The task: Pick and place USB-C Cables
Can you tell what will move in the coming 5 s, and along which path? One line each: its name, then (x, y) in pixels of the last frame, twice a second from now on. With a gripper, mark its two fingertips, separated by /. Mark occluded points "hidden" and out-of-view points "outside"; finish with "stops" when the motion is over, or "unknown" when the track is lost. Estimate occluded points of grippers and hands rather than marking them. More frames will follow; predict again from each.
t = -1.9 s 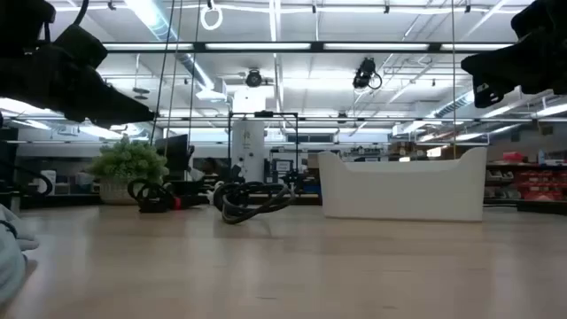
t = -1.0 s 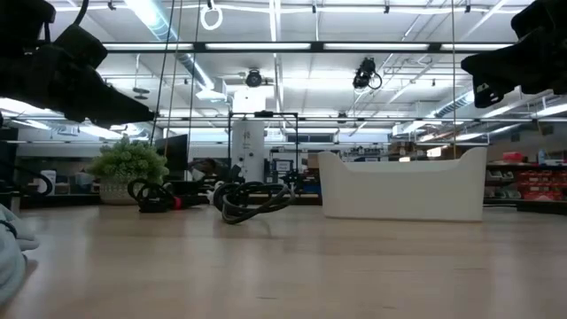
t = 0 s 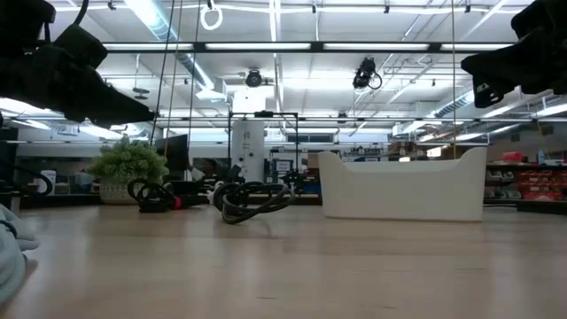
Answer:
robot's right gripper: (464, 64)/(461, 66) (464, 64)/(461, 66) (463, 62)/(461, 64) outside outside (452, 1)/(451, 4) (393, 26)/(393, 28) (331, 41)/(331, 43) (279, 58)/(281, 65) (246, 93)/(250, 94) (262, 173)/(259, 158)

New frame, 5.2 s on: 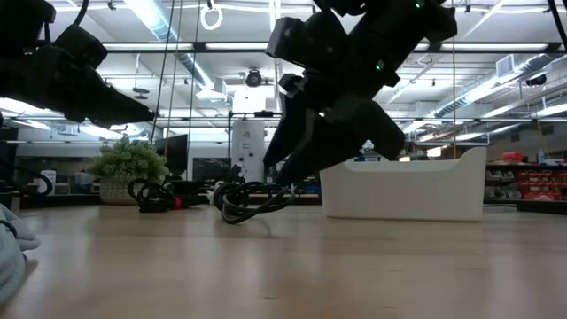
black coiled cable: (254, 200) (254, 200) (254, 200) (252, 200) (252, 200) (253, 201) (257, 182) (276, 83) (314, 96) (352, 108) (391, 121)
robot's right gripper: (277, 182)/(265, 162) (251, 152)/(248, 139) (164, 131)/(178, 123) (224, 174)/(238, 160) (220, 199)/(243, 189) (224, 208)/(237, 201) (232, 202)/(234, 201) (258, 90)/(259, 90) (340, 68)/(340, 69) (384, 105)/(384, 106) (375, 129)/(374, 128)

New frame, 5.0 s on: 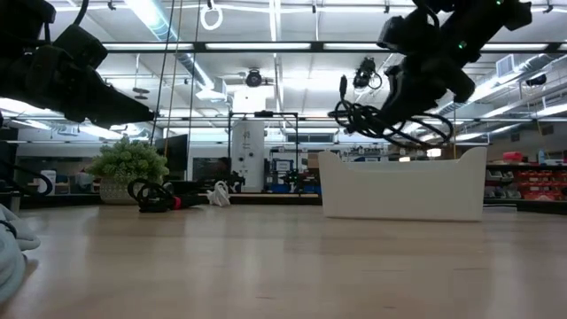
black coiled cable: (391, 121) (398, 130) (406, 140) hidden hidden hidden hidden hidden hidden hidden hidden
light blue bundled cable: (12, 251) (12, 251) (12, 251) (12, 251) (12, 251) (12, 251) (12, 251) (12, 251) (35, 250) (145, 241) (221, 222)
robot's right gripper: (375, 129)/(374, 128) (399, 146)/(395, 144) (399, 146)/(392, 142) (361, 100)/(356, 92) (275, 2)/(280, 16) outside outside/(99, 25) outside/(53, 89) outside/(48, 165) (167, 237)/(195, 197) (236, 223)/(255, 201)

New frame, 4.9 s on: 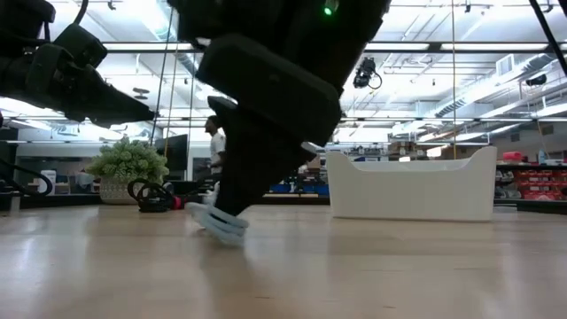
light blue bundled cable: (216, 222) (240, 222) (247, 222) (247, 210) (251, 213) (251, 223) (263, 221) (290, 213) (339, 190) (389, 167) (400, 167)
robot's right gripper: (222, 216)/(242, 192) (250, 224)/(263, 207) (261, 231)/(263, 226) (266, 201)/(266, 201) (262, 129)/(264, 129) (218, 189)/(239, 181) (240, 231)/(255, 221) (297, 187)/(299, 183) (369, 115)/(369, 110) (398, 135)/(397, 130) (379, 117)/(383, 114)

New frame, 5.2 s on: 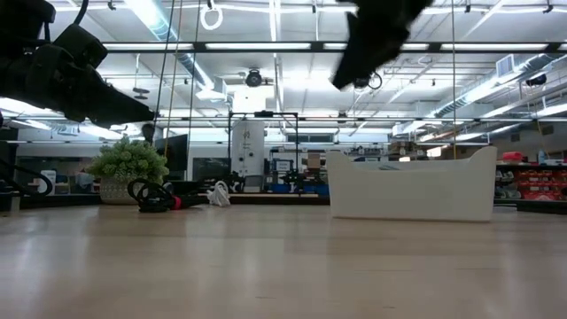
black cable with red strap: (168, 196) (168, 196) (168, 196) (168, 196) (168, 196) (172, 197) (192, 180) (239, 120) (267, 83) (269, 77) (270, 77)
robot's left gripper: (154, 118)/(149, 113) (154, 118)/(149, 111) (159, 109)/(159, 96) (144, 150)/(149, 145) (138, 182)/(151, 179) (142, 193)/(148, 194) (160, 181)/(161, 181) (200, 106)/(200, 105) (225, 62)/(225, 59) (223, 53)/(222, 49) (219, 48)/(218, 43)
robot's right gripper: (333, 85)/(338, 88) (268, 11)/(278, 24) (245, 60)/(257, 68) outside/(288, 7) outside/(290, 5) outside/(290, 6) outside/(286, 6) (289, 23)/(295, 32) (290, 57)/(295, 39) (276, 78)/(285, 45) (267, 85)/(273, 62)

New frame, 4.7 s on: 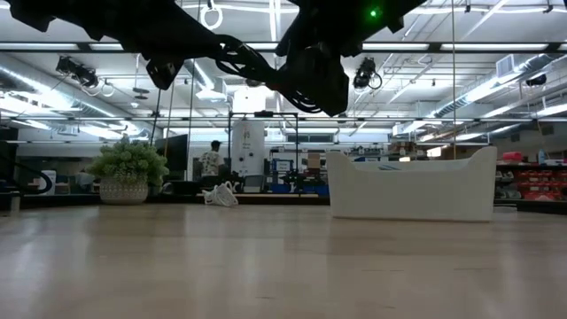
light blue bundled cable: (400, 170) (400, 170) (400, 170) (400, 170) (400, 170) (402, 171) (405, 172) (407, 173) (407, 173) (407, 173) (414, 170)
black cable with red strap: (268, 75) (271, 78) (274, 80) (317, 86) (369, 94) (394, 114) (401, 144) (403, 156) (402, 157) (401, 157) (410, 164)
robot's left gripper: (220, 49)/(219, 45) (219, 48)/(218, 43) (220, 53)/(217, 39) (207, 51)/(203, 28) (199, 42)/(193, 20) (199, 42)/(193, 21) (199, 43)/(193, 21) (212, 112)/(215, 104) (212, 162)/(222, 160) (231, 177)/(247, 177) (221, 194)/(236, 196)
robot's right gripper: (269, 86)/(278, 53) (265, 82)/(268, 67) (267, 83)/(269, 76) (299, 55)/(302, 48) (344, 75)/(346, 73) (392, 141)/(394, 137) (391, 174)/(396, 165) (387, 112)/(395, 108) (380, 65)/(388, 63) (375, 39)/(383, 38) (379, 34)/(385, 33)

